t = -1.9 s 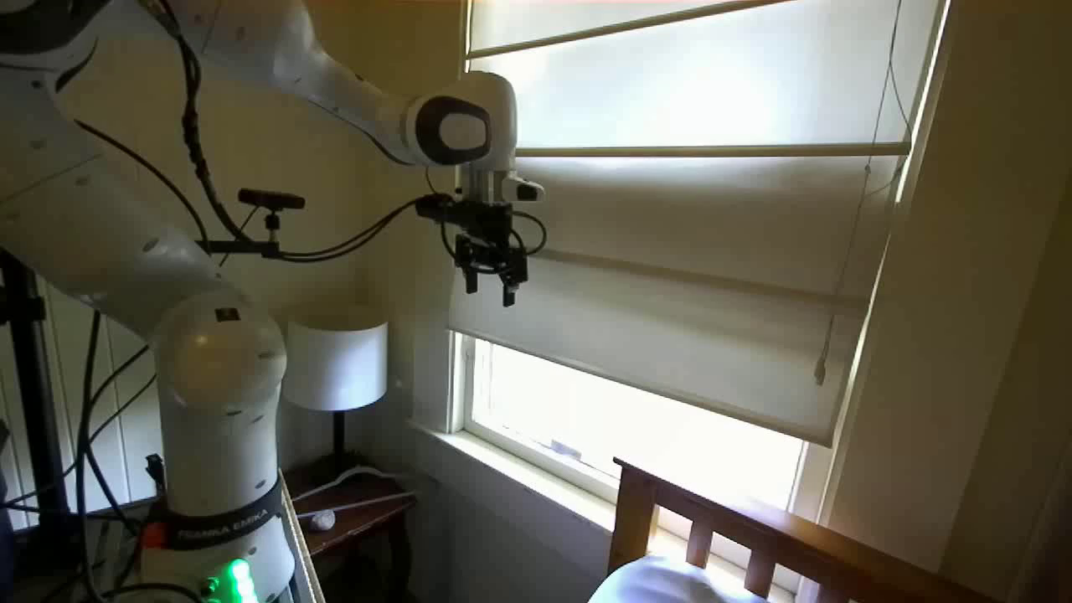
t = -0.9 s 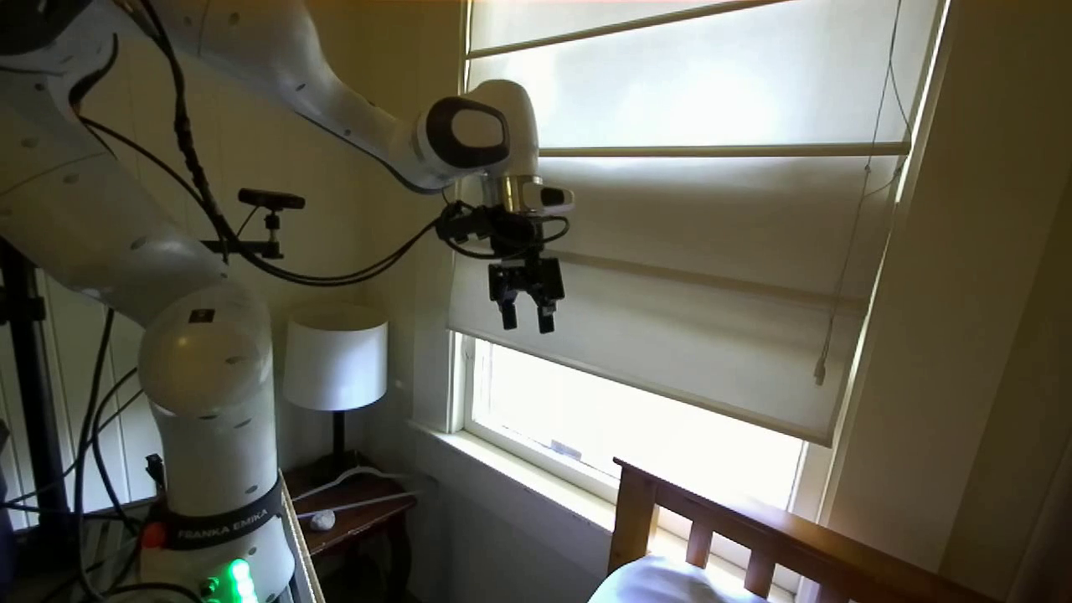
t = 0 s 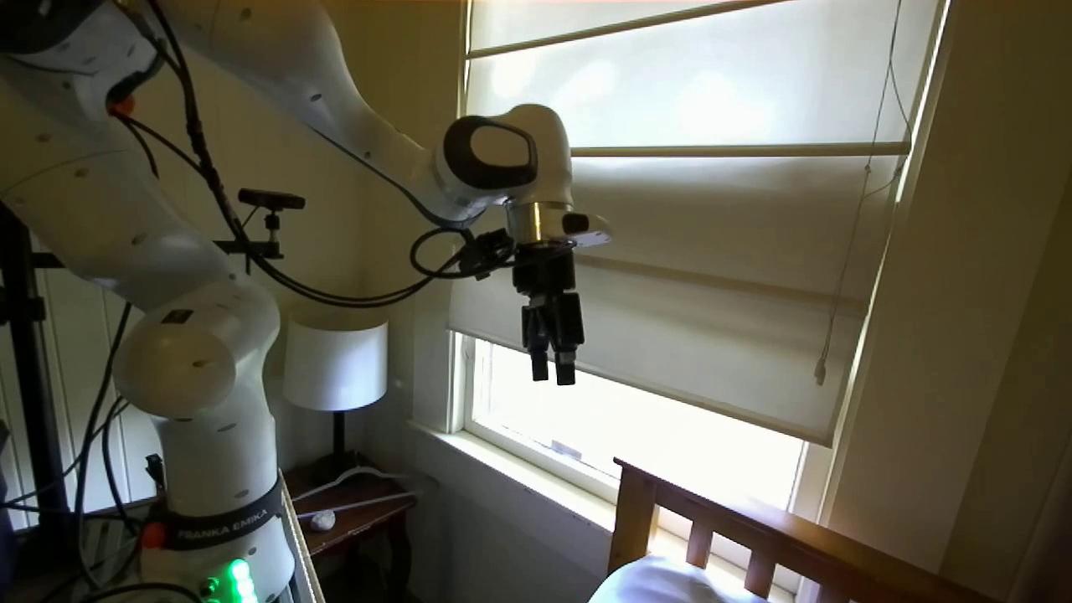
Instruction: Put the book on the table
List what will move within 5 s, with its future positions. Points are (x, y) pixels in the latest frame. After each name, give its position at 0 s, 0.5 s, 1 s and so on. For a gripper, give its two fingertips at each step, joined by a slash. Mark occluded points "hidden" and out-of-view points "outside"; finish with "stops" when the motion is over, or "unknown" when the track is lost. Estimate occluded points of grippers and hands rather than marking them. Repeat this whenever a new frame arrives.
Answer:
gripper: (569, 385)/(545, 382) (635, 477)/(627, 460) outside/(695, 587) outside/(711, 598) outside outside outside outside outside outside outside

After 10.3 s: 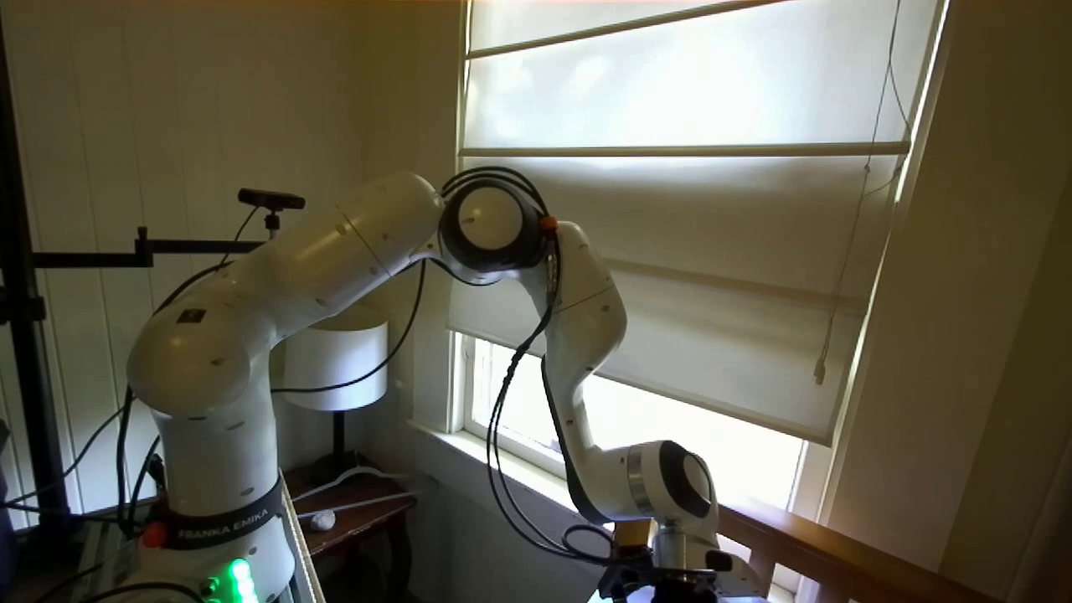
white illustrated paperback book: hidden hidden hidden (705, 591) (668, 597) stops
gripper: outside outside outside outside (656, 579)/(651, 577) (649, 580)/(629, 575) (658, 583)/(615, 580) (672, 585)/(636, 590) outside (677, 587)/(638, 594) (677, 583)/(632, 586)

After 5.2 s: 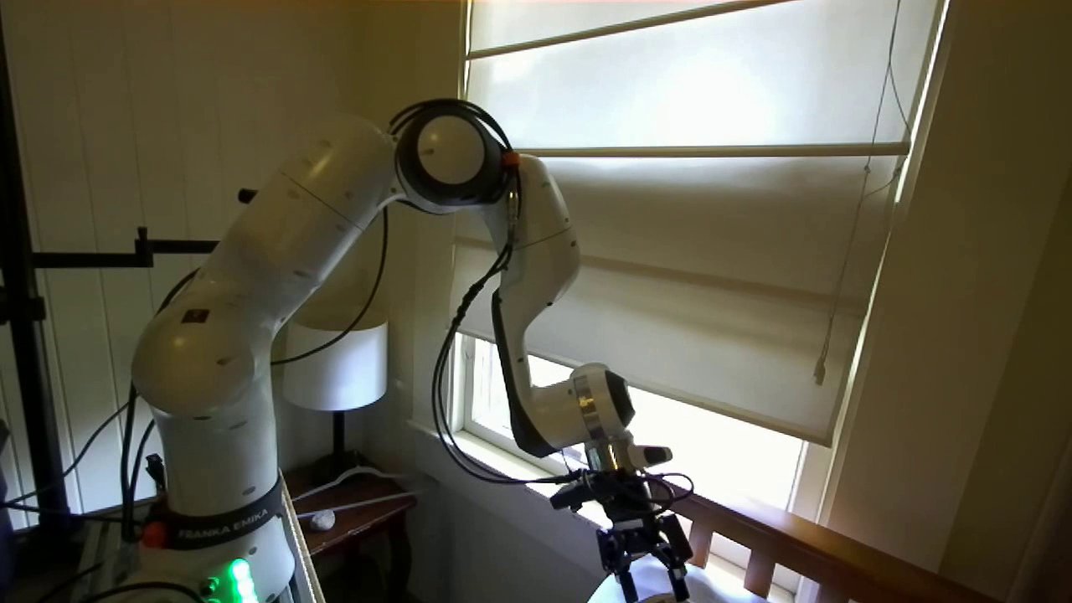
white illustrated paperback book: (663, 601) (667, 599) hidden hidden hidden hidden hidden hidden hidden (680, 586) (673, 590)
gripper: (682, 597)/(636, 600) outside outside outside outside outside outside outside outside (679, 581)/(666, 579) (674, 567)/(658, 566)

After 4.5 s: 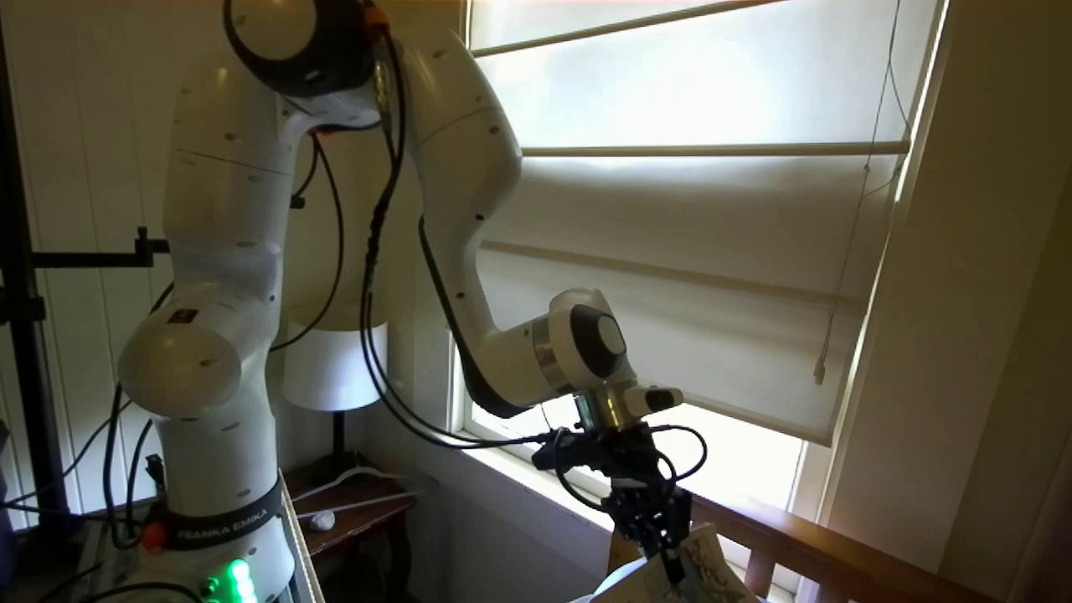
white illustrated paperback book: (680, 586) (671, 590) (633, 591) (625, 587) (597, 551) (571, 495) (546, 458) (540, 460) (511, 471) (468, 456) (451, 444)
gripper: (679, 578)/(665, 576) (673, 567)/(657, 565) (630, 579)/(614, 578) (614, 570)/(600, 569) (598, 516)/(584, 516) (573, 454)/(561, 456) (549, 421)/(539, 421) (545, 426)/(535, 425) (523, 438)/(514, 436) (476, 430)/(470, 426) (462, 424)/(457, 420)

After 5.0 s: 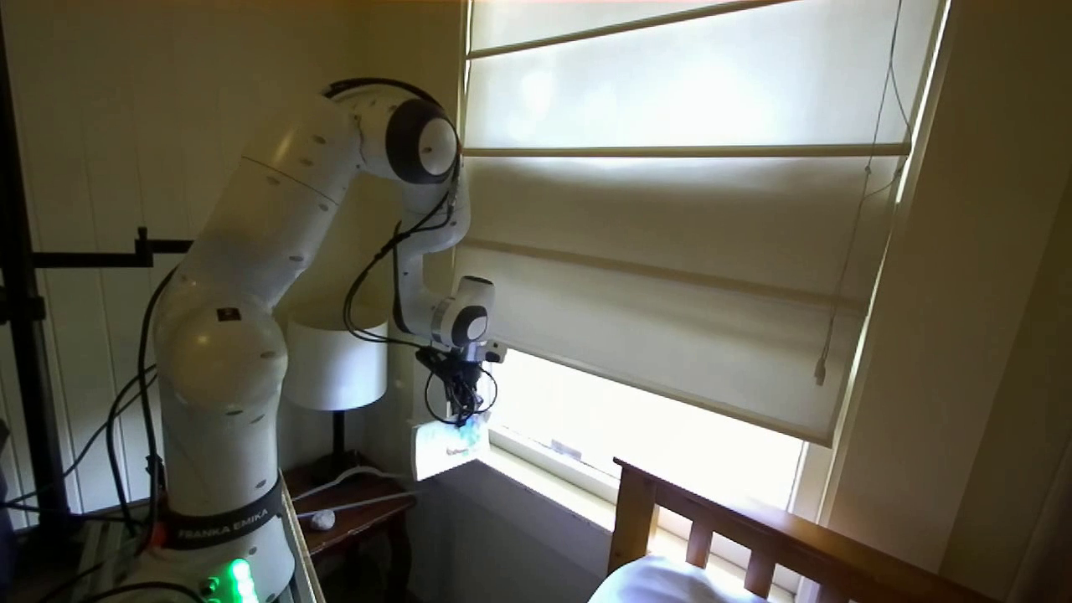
white illustrated paperback book: (451, 444) (417, 446) (414, 459) (410, 470) (389, 484) (359, 484) (354, 493) (352, 497) (354, 492) (352, 483) (341, 481)
gripper: (462, 424)/(457, 420) (434, 431)/(429, 426) (431, 446)/(427, 441) (429, 451)/(425, 446) (408, 464)/(403, 458) (376, 463)/(371, 457) (373, 473)/(367, 466) (368, 479)/(363, 473) (377, 473)/(372, 467) (367, 459)/(362, 453) (357, 464)/(353, 457)

